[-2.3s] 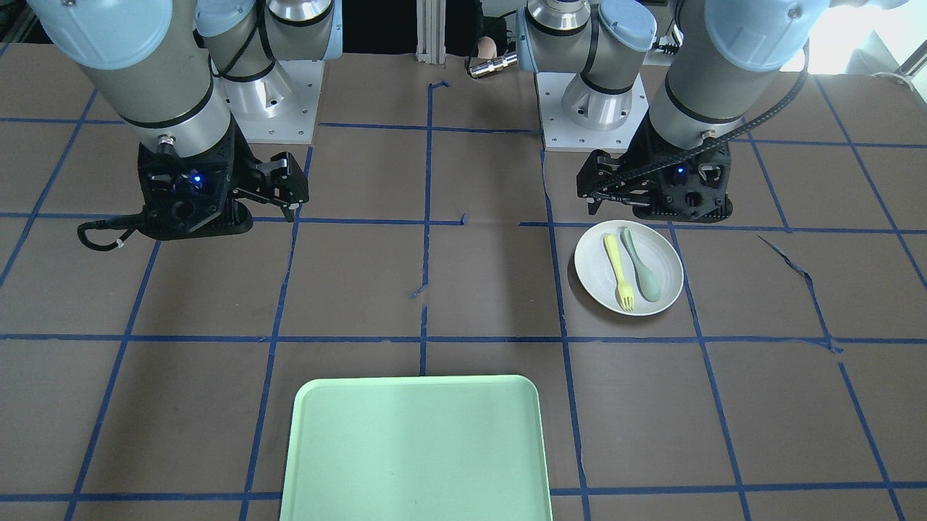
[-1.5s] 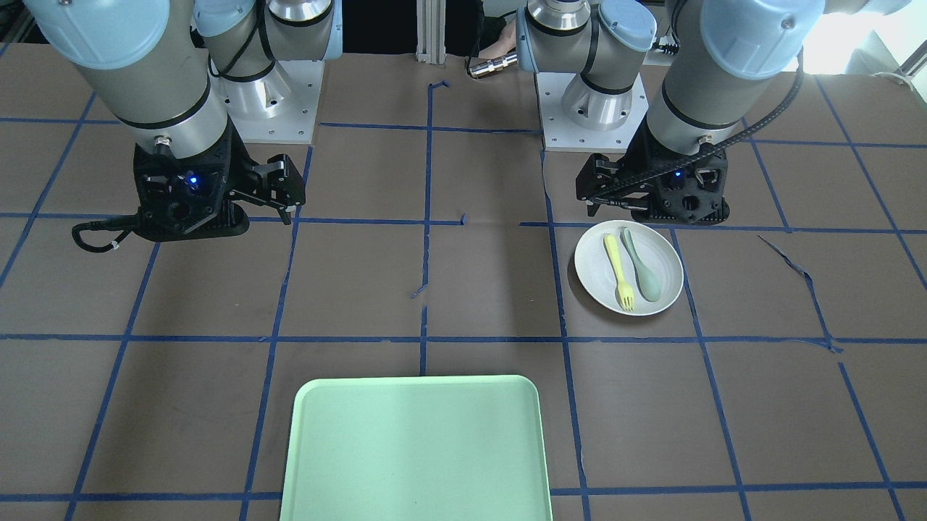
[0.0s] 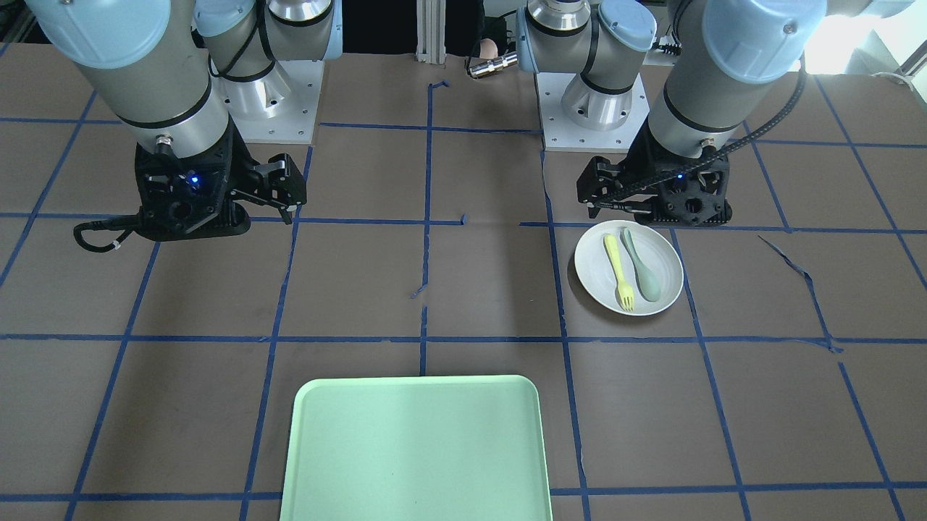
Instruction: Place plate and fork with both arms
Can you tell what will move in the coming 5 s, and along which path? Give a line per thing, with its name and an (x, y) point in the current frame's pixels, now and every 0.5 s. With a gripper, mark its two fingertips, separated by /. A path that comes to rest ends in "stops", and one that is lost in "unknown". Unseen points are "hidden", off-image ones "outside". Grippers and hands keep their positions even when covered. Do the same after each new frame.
white round plate: (629, 268) (629, 268) (629, 268) (629, 268) (629, 268) (629, 268) (629, 268) (629, 268) (629, 268) (623, 276) (599, 307)
yellow plastic fork: (618, 272) (618, 272) (618, 272) (618, 272) (618, 272) (618, 272) (618, 272) (618, 272) (618, 272) (613, 280) (589, 312)
pale green spoon: (642, 268) (642, 268) (642, 268) (642, 268) (642, 268) (642, 268) (642, 268) (642, 268) (642, 268) (636, 275) (613, 306)
robot's left gripper: (658, 214)/(593, 214) (658, 214)/(595, 215) (660, 215)/(597, 215) (662, 215)/(598, 215) (677, 219)/(614, 220) (727, 245)/(674, 252) (704, 258)/(667, 261) (685, 256)/(654, 256) (680, 255)/(656, 255) (677, 258)/(675, 258) (684, 261)/(682, 261)
robot's right gripper: (287, 220)/(212, 226) (287, 220)/(211, 227) (287, 220)/(212, 227) (288, 221)/(213, 227) (288, 222)/(213, 229) (289, 226)/(215, 233) (289, 228)/(215, 235) (291, 232)/(217, 240) stops

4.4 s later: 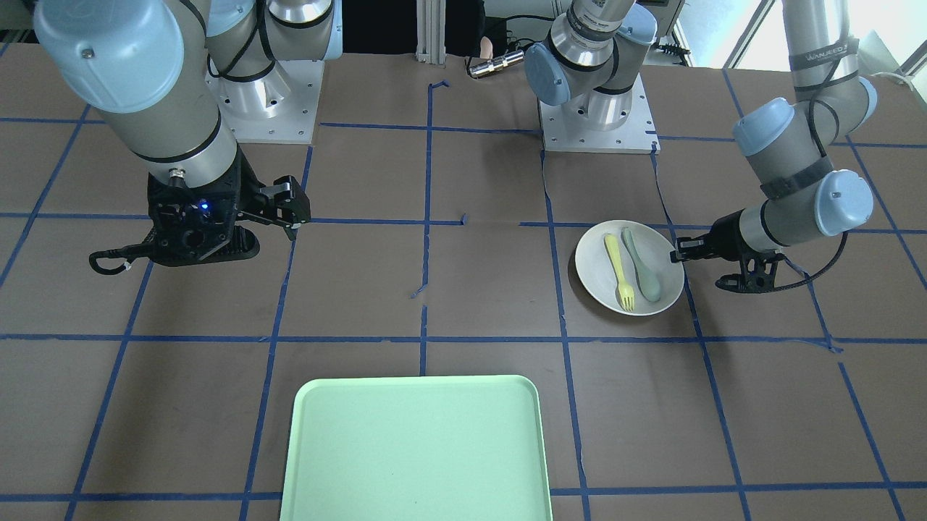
white round plate: (629, 268) (605, 299) (580, 331) (556, 363) (481, 419) (423, 457) (404, 460) stops
yellow plastic fork: (618, 272) (595, 304) (571, 336) (548, 367) (473, 425) (416, 465) (398, 467) stops
pale green spoon: (642, 268) (619, 298) (596, 328) (574, 359) (500, 417) (443, 458) (424, 463) stops
robot's left gripper: (676, 257)/(670, 257) (682, 260)/(681, 260) (683, 274)/(682, 274) (616, 346)/(614, 346) (536, 422)/(534, 423) (488, 447)/(486, 447) (472, 457)/(464, 457) (549, 435)/(498, 437) (660, 379)/(606, 379) (676, 358)/(622, 354) (678, 355)/(624, 351)
robot's right gripper: (291, 235)/(217, 243) (287, 238)/(214, 246) (287, 238)/(213, 246) (286, 239)/(212, 246) (285, 240)/(211, 247) (284, 240)/(210, 247) (285, 251)/(211, 258) (300, 342)/(227, 349) (347, 412)/(308, 414) (394, 441)/(361, 444) (402, 449)/(370, 452)

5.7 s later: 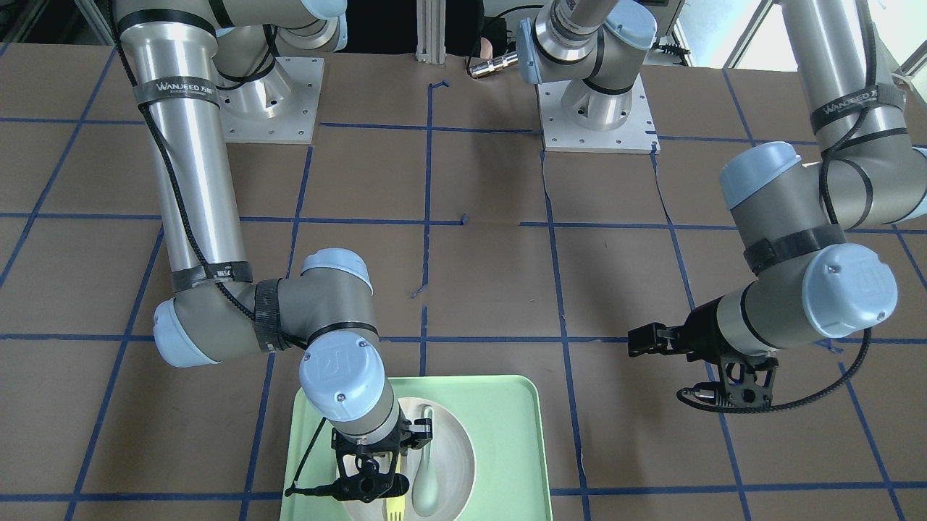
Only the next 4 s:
yellow plastic fork: (398, 467) (389, 472) (376, 476) (337, 474) (316, 473) stops
robot's left gripper: (685, 354)/(632, 350) (697, 352)/(644, 348) (699, 347)/(645, 343) (696, 342)/(642, 338) (691, 334)/(637, 329) (702, 331)/(646, 327) (734, 295)/(671, 296) (696, 231)/(632, 238) (681, 215)/(616, 219)
robot's right gripper: (404, 449)/(381, 451) (399, 450)/(385, 451) (381, 457)/(366, 458) (323, 468)/(308, 469) (326, 453)/(311, 454) (329, 433)/(276, 438) (298, 316)/(226, 319) (296, 220)/(222, 221) (307, 205)/(234, 204)

